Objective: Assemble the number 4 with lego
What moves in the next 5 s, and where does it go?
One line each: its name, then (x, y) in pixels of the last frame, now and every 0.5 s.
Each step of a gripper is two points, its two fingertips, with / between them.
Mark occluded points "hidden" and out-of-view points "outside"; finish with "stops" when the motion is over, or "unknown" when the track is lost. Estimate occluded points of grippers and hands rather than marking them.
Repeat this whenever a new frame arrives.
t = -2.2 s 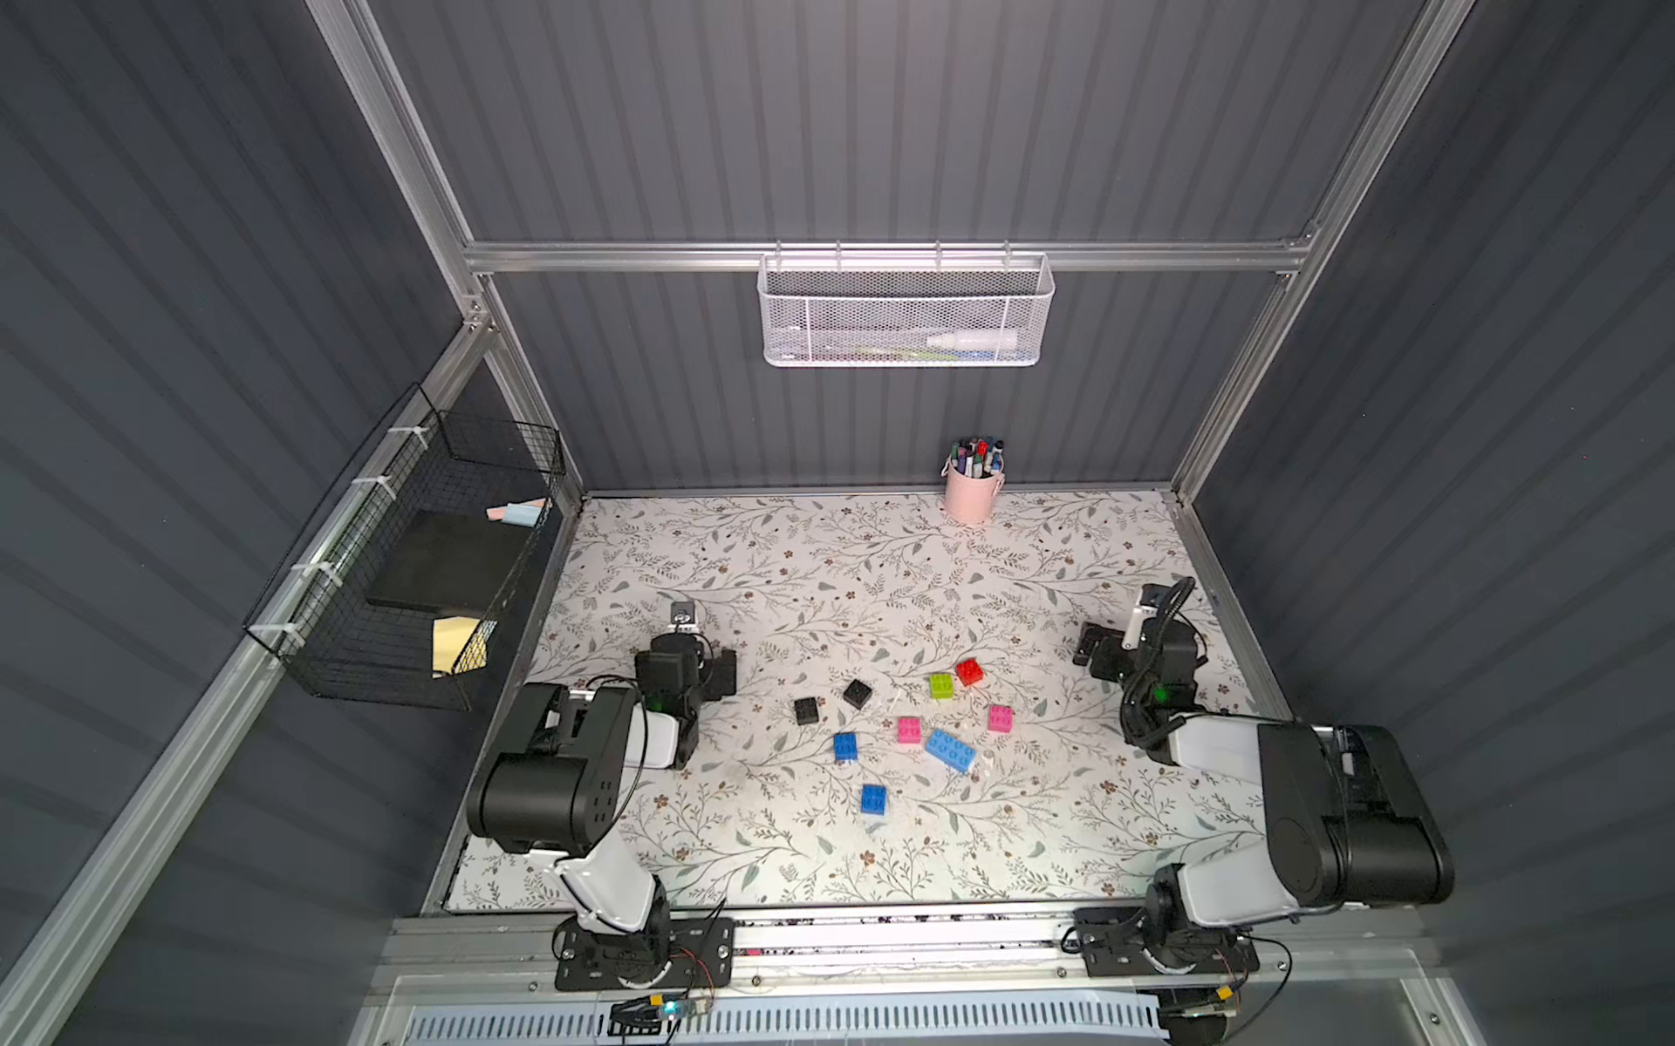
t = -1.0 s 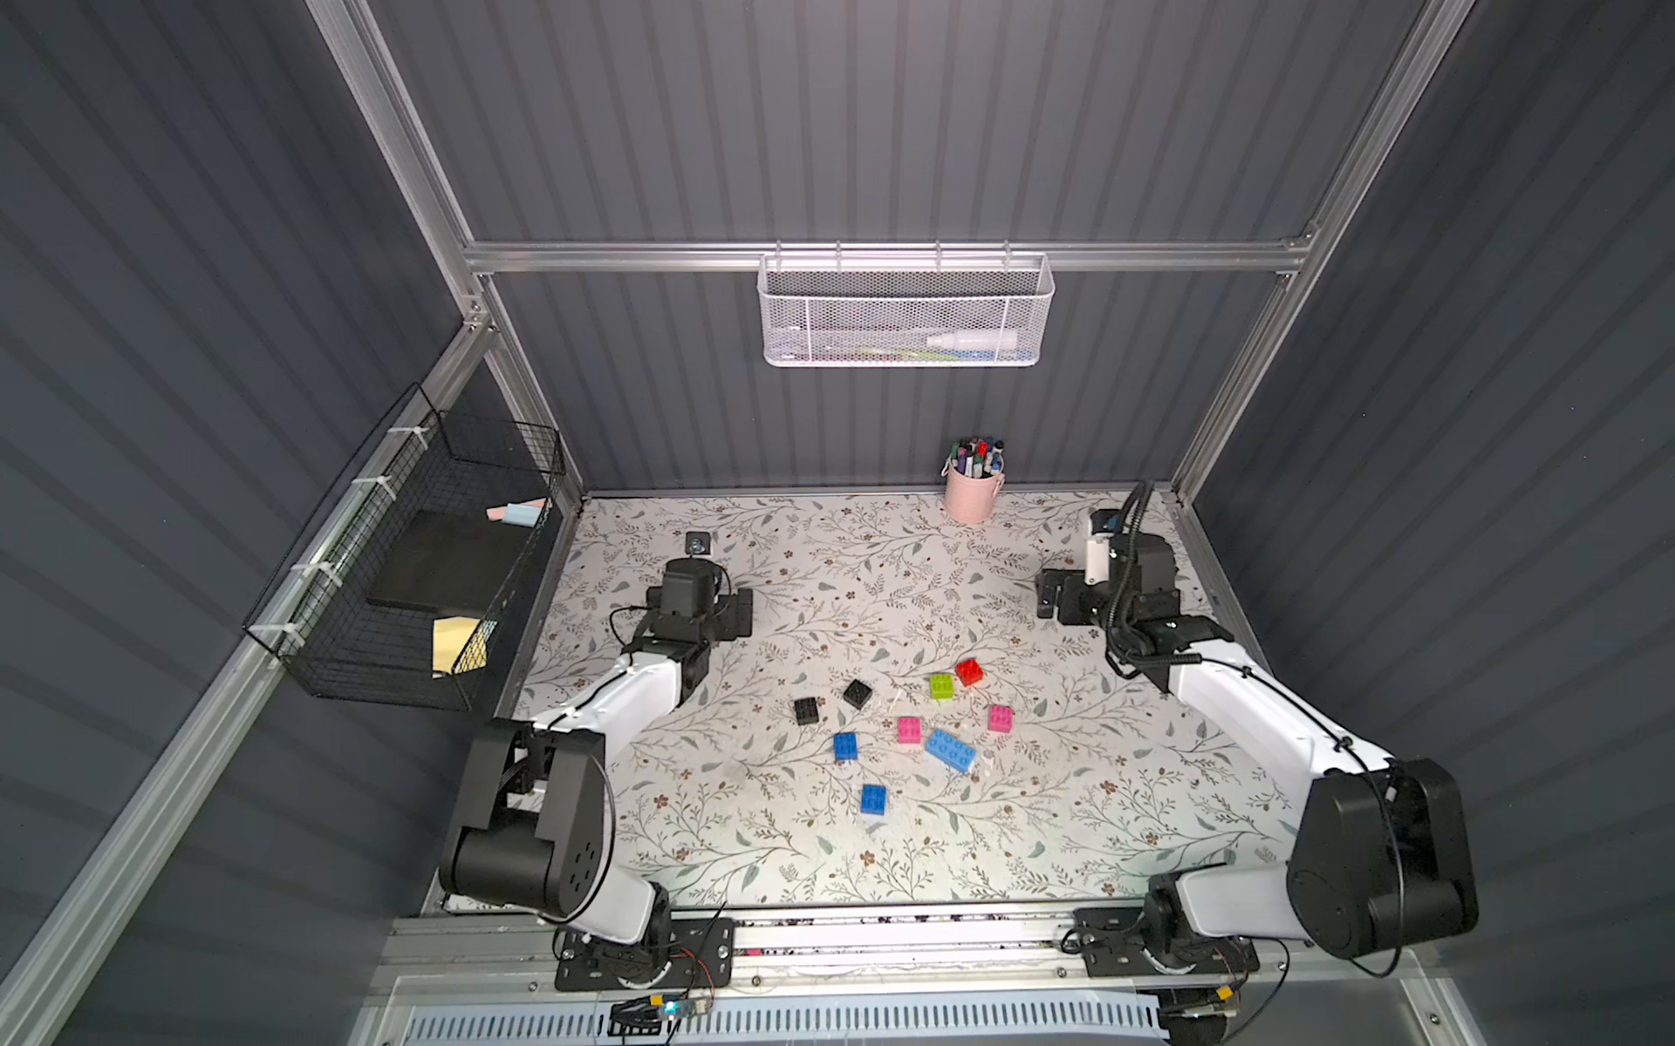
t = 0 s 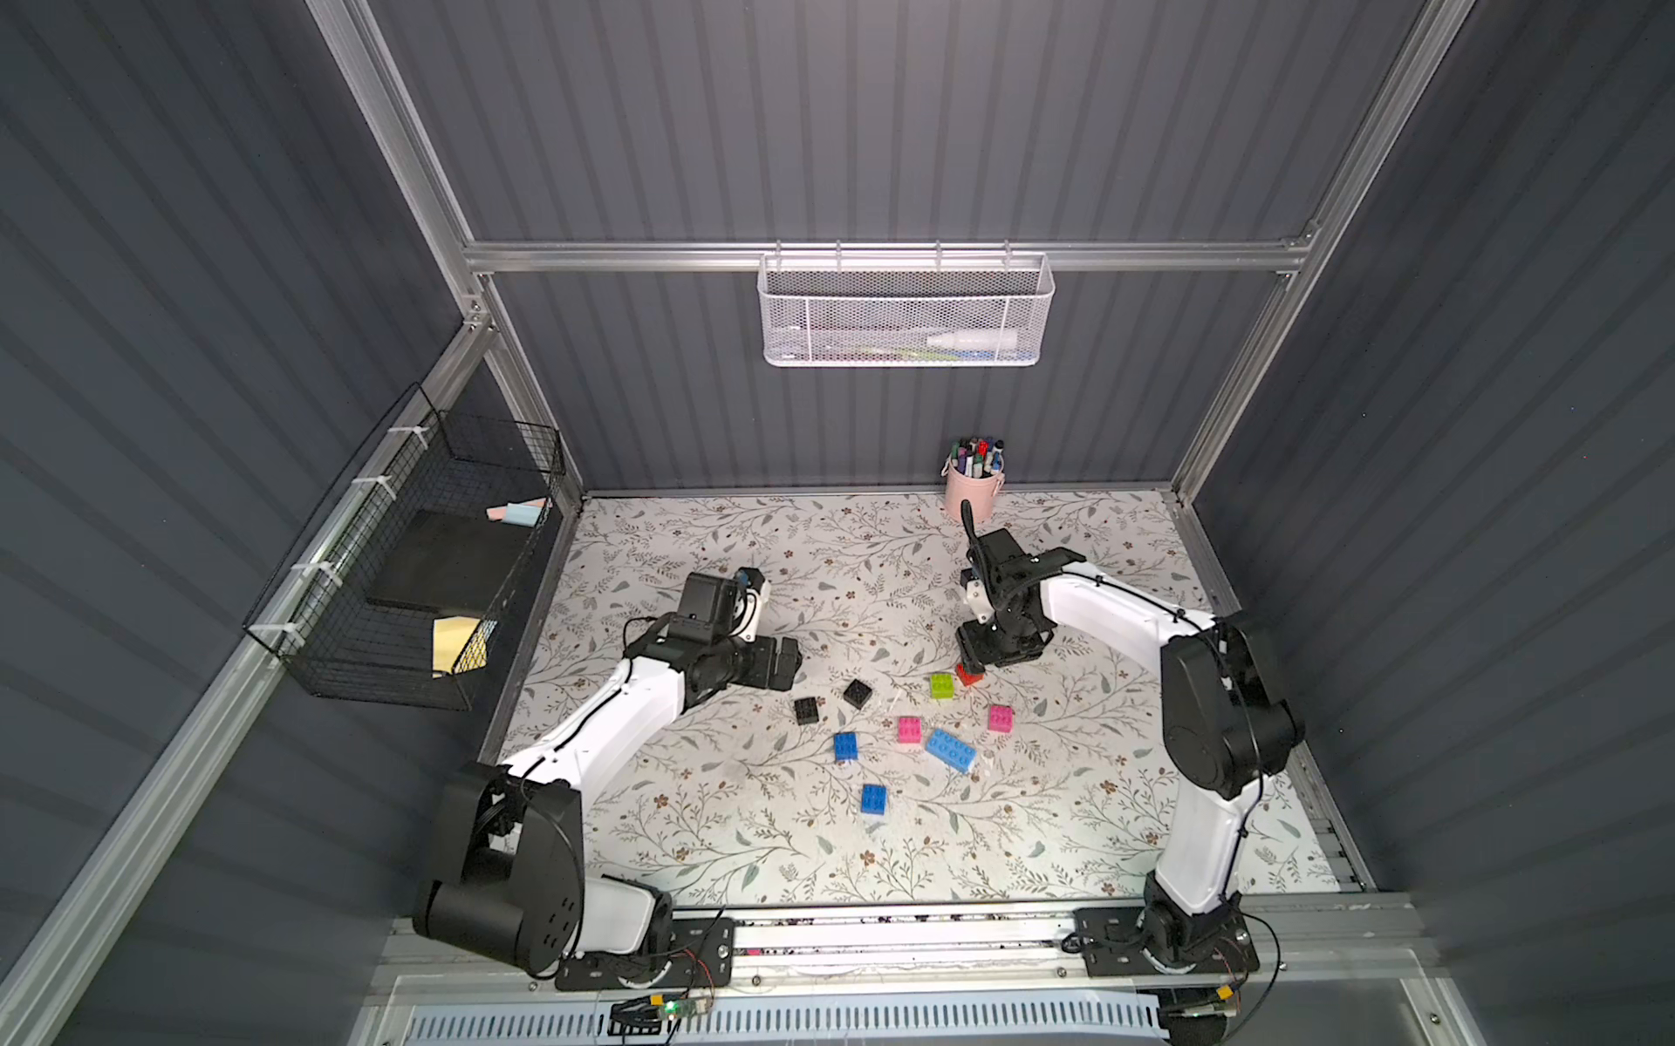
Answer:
red lego brick: (968, 672) (971, 672) (974, 675) (976, 675) (1002, 681) (1002, 710) stops
robot's right gripper: (963, 669)/(999, 660) (953, 672)/(983, 663) (953, 676)/(977, 668) (963, 676)/(982, 671) (995, 682)/(1017, 685) (992, 703)/(1014, 707) stops

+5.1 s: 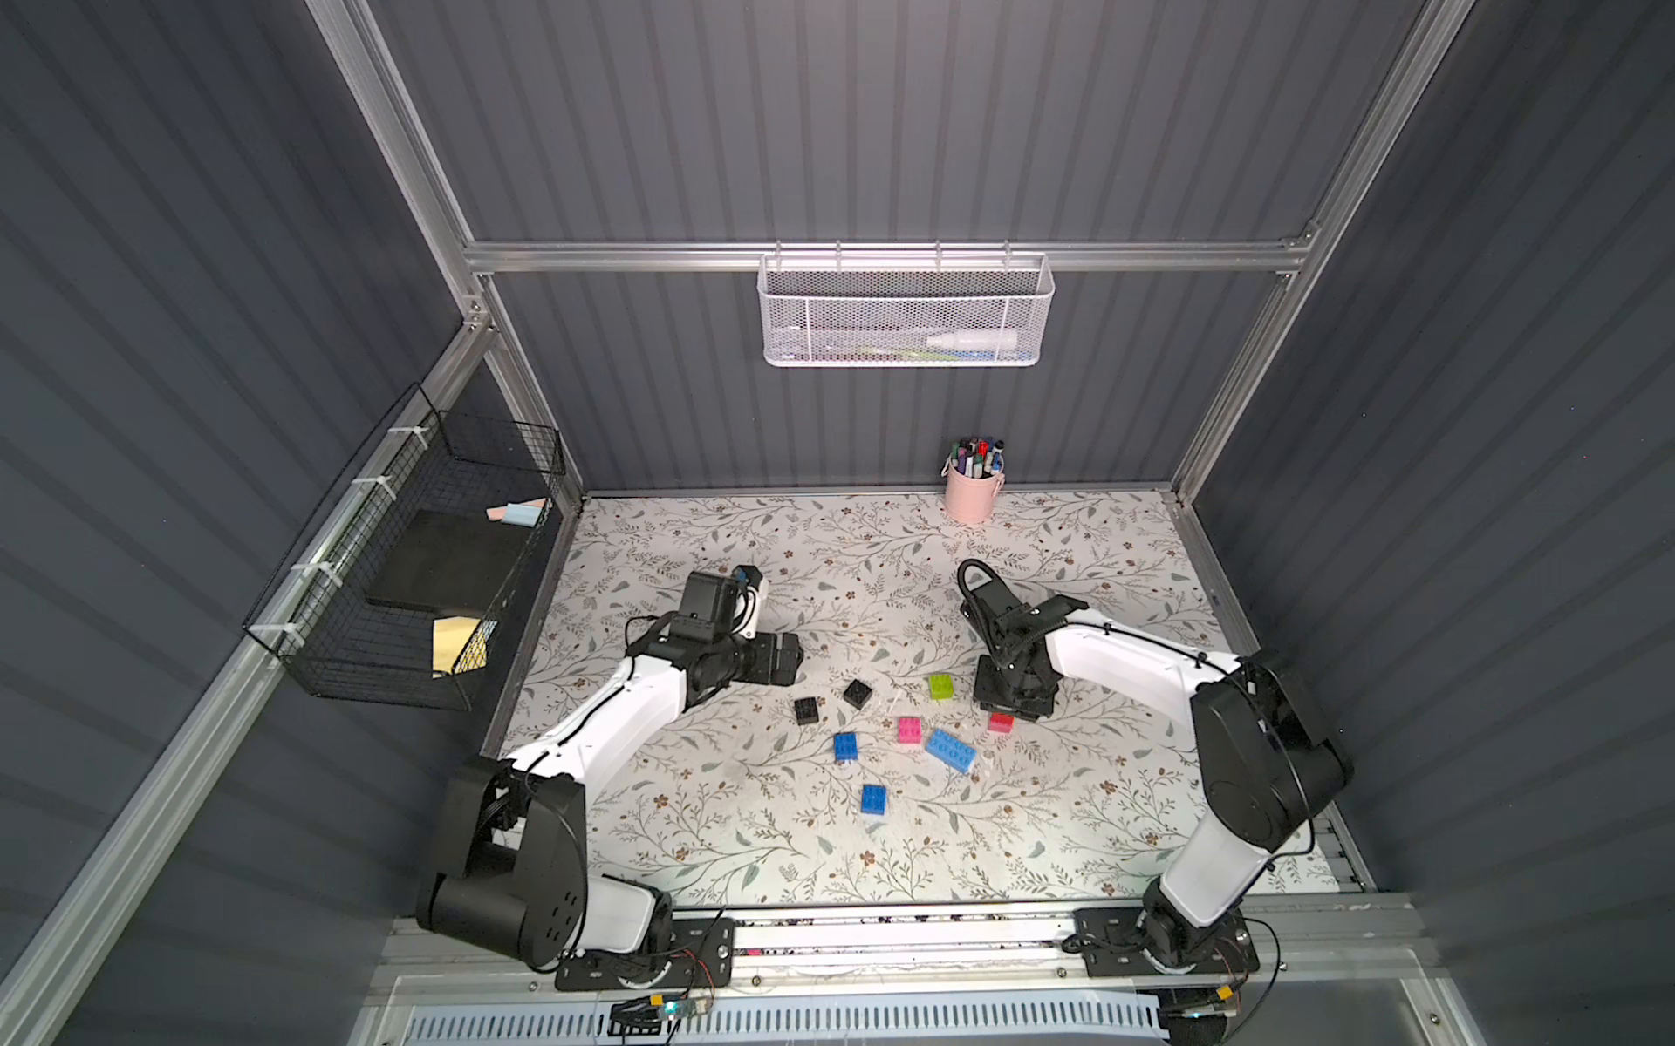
robot's right gripper: (991, 708)/(1012, 713) (990, 709)/(1011, 713) (989, 710)/(1010, 714) (985, 717)/(1007, 721) (979, 712)/(1001, 712) (956, 708)/(977, 708) (957, 708)/(978, 709) (952, 709)/(985, 710) (941, 697)/(978, 695) (928, 746)/(974, 737) (893, 728)/(932, 721)

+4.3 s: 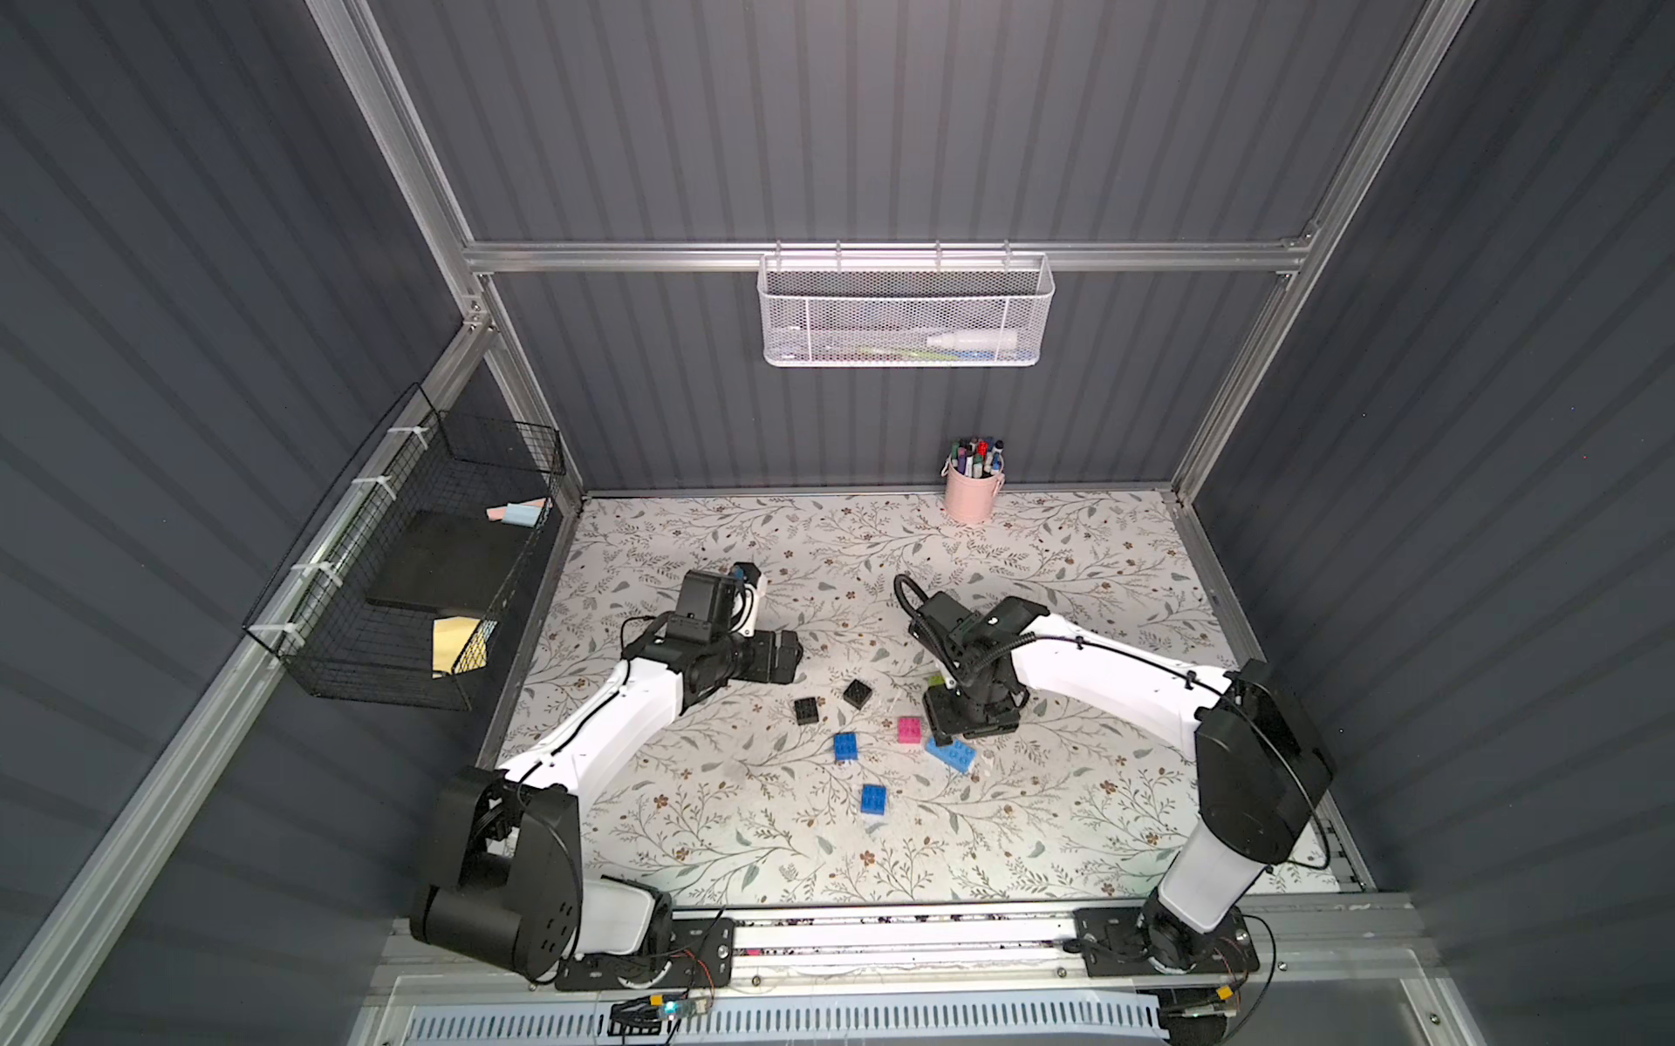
pink lego brick: (908, 730) (908, 730) (909, 729) (910, 727) (910, 725) hidden (987, 698) stops
robot's left gripper: (742, 646)/(801, 652) (742, 646)/(801, 653) (740, 646)/(799, 652) (740, 646)/(799, 652) (740, 646)/(799, 652) (757, 650)/(816, 660) (783, 658)/(840, 673) stops
robot's right gripper: (936, 741)/(979, 733) (896, 725)/(938, 717) (891, 734)/(927, 729) (891, 735)/(920, 731) (897, 733)/(918, 730) (926, 688)/(948, 687) (972, 699)/(995, 699) stops

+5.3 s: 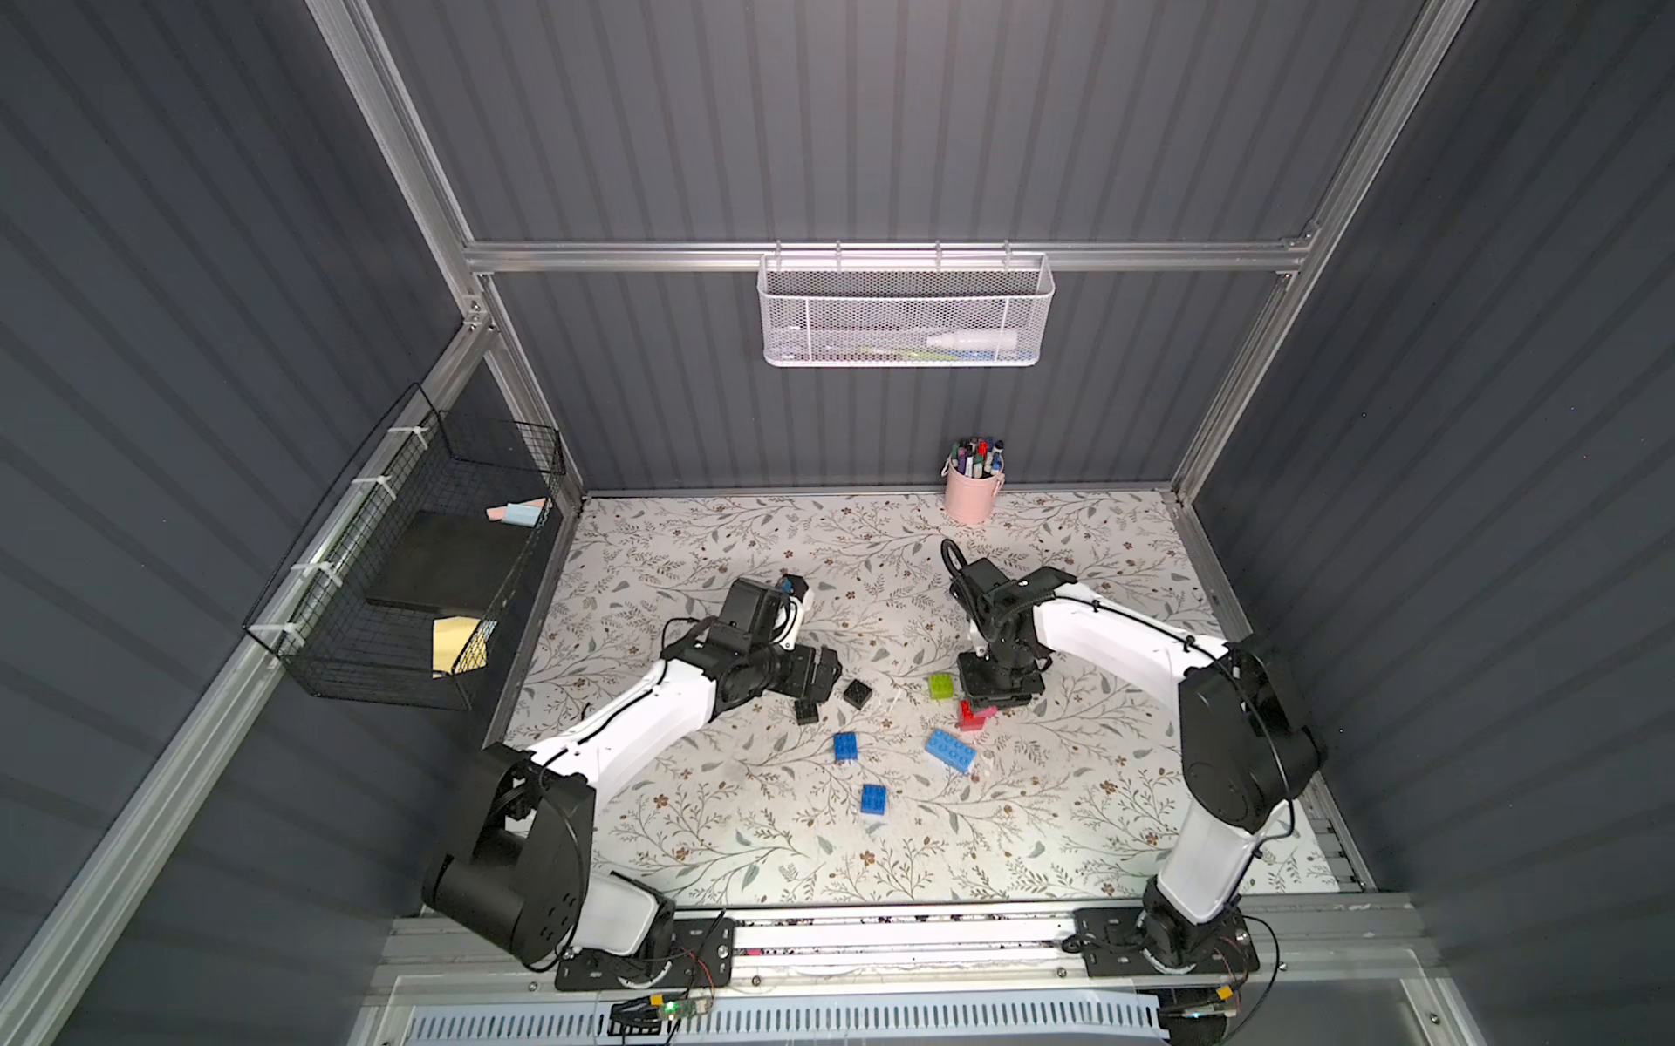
robot's left gripper: (784, 657)/(840, 672) (784, 657)/(841, 672) (786, 659)/(842, 673) (787, 659)/(843, 674) (787, 659)/(843, 674) (788, 659)/(844, 674) (839, 658)/(889, 689) (901, 721)/(938, 773) (931, 719)/(974, 773) (921, 719)/(970, 767) (902, 713)/(955, 752)
robot's right gripper: (972, 712)/(993, 711) (976, 714)/(997, 712) (977, 715)/(997, 712) (976, 715)/(999, 716) (975, 719)/(1006, 720) (974, 719)/(1012, 721) (977, 696)/(1021, 699) (1020, 699)/(1071, 709) (1041, 682)/(1097, 699) stops

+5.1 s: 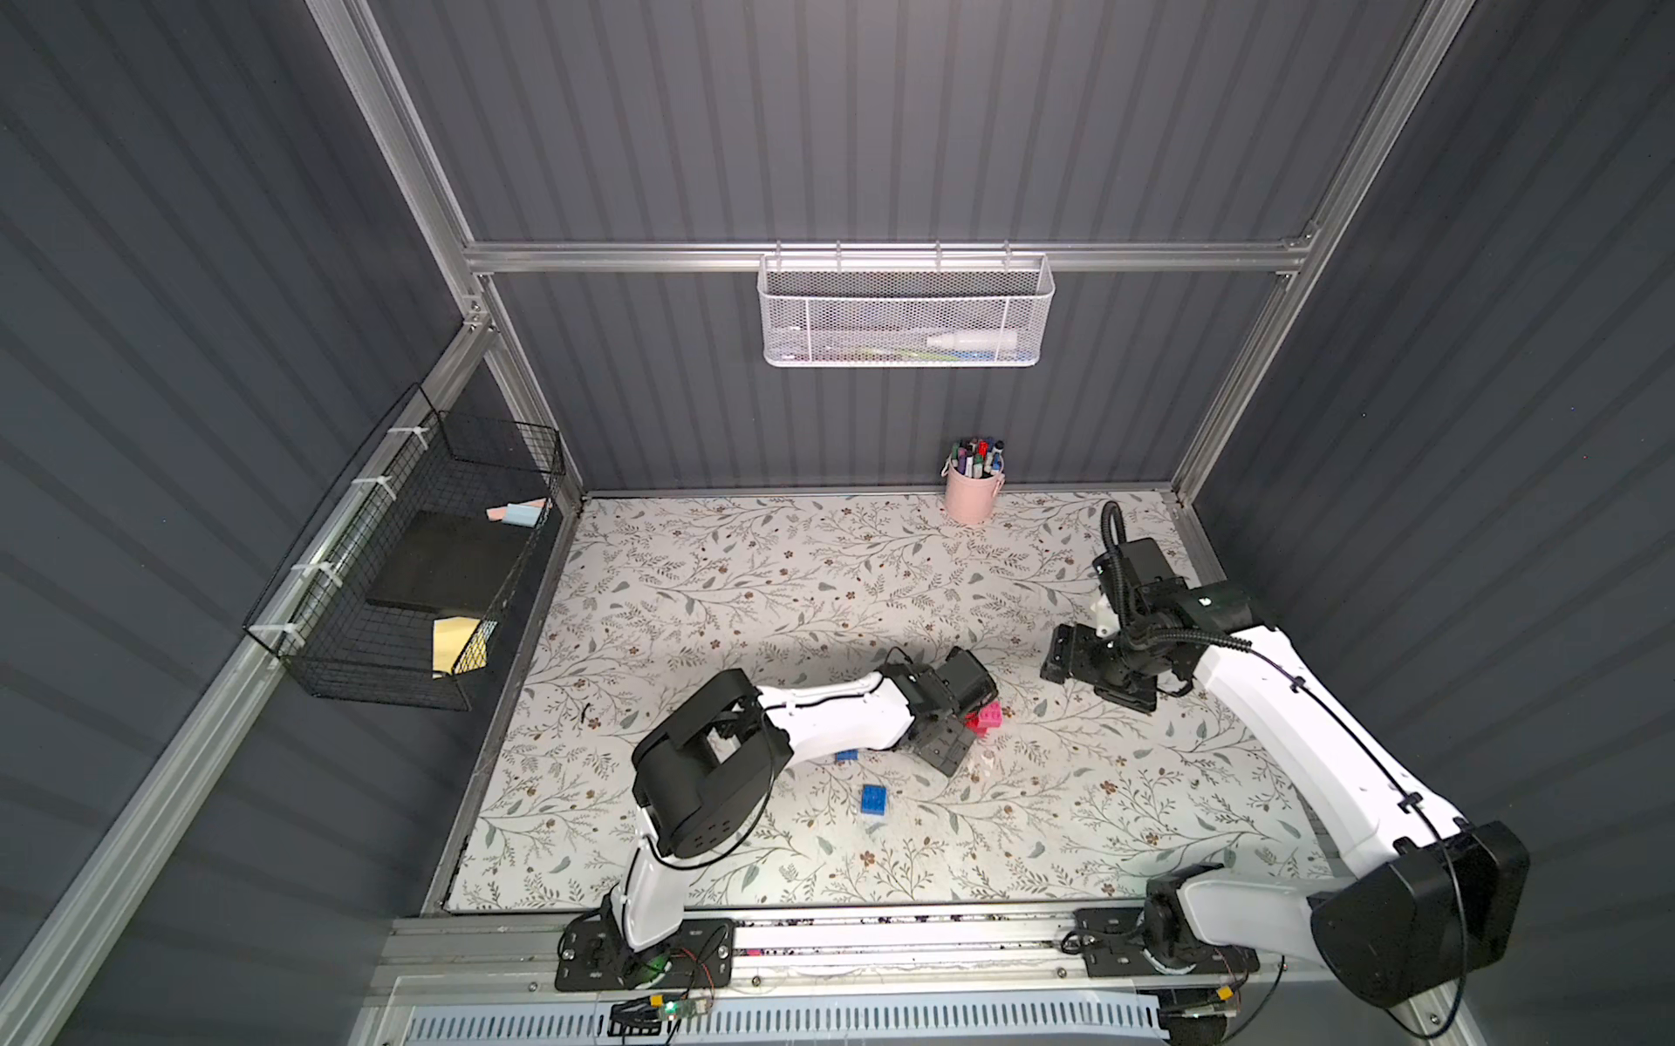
robot's left gripper: (892, 709)/(946, 745) (890, 703)/(945, 736) (904, 712)/(952, 745) (895, 708)/(938, 751) (900, 693)/(917, 738) (918, 712)/(923, 755) (928, 692)/(932, 739) (915, 695)/(919, 736) (916, 703)/(918, 736) stops
robot's right gripper: (1042, 672)/(1100, 693) (1036, 678)/(1096, 700) (1035, 676)/(1095, 700) (1032, 676)/(1093, 701) (1023, 693)/(1088, 717) (1027, 695)/(1091, 718) stops

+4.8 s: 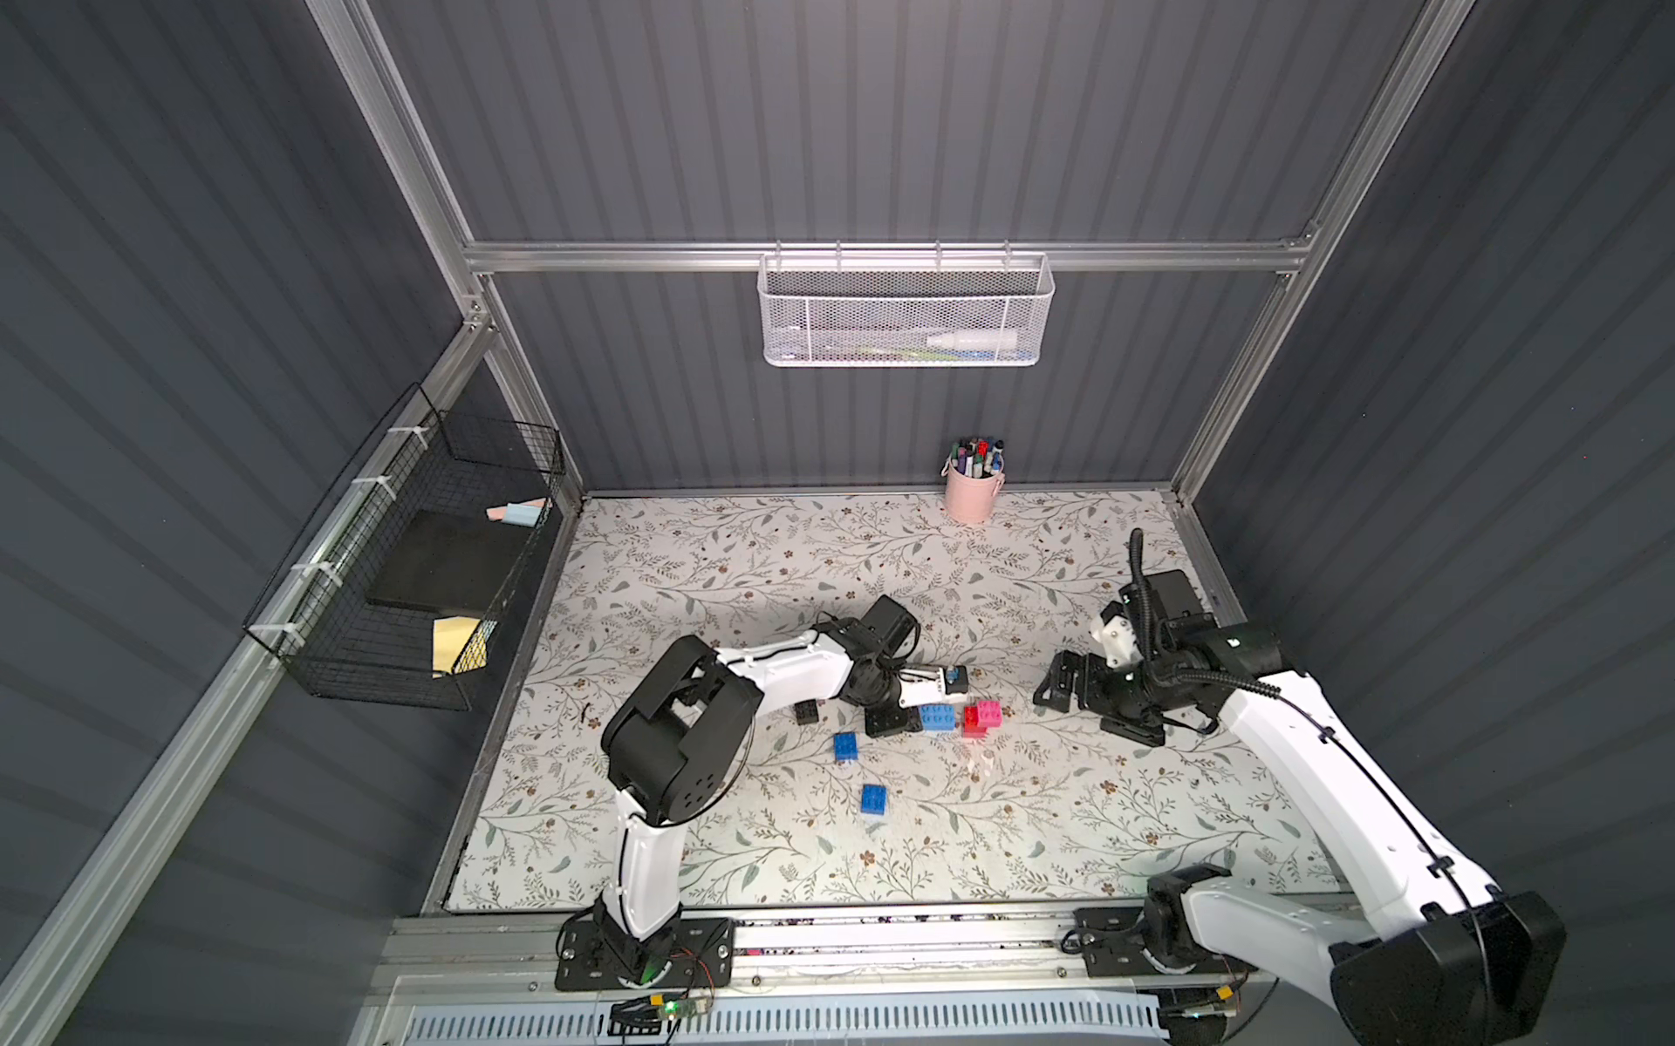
robot's right gripper: (1036, 699)/(1099, 724) (1025, 703)/(1084, 732) (1013, 724)/(1070, 757) (1006, 725)/(1063, 758) (1002, 726)/(1058, 759) (1001, 720)/(1055, 752) (1000, 721)/(1054, 753) (999, 722)/(1053, 754) (998, 722)/(1052, 754) (994, 719)/(1048, 749) (985, 706)/(1036, 736)

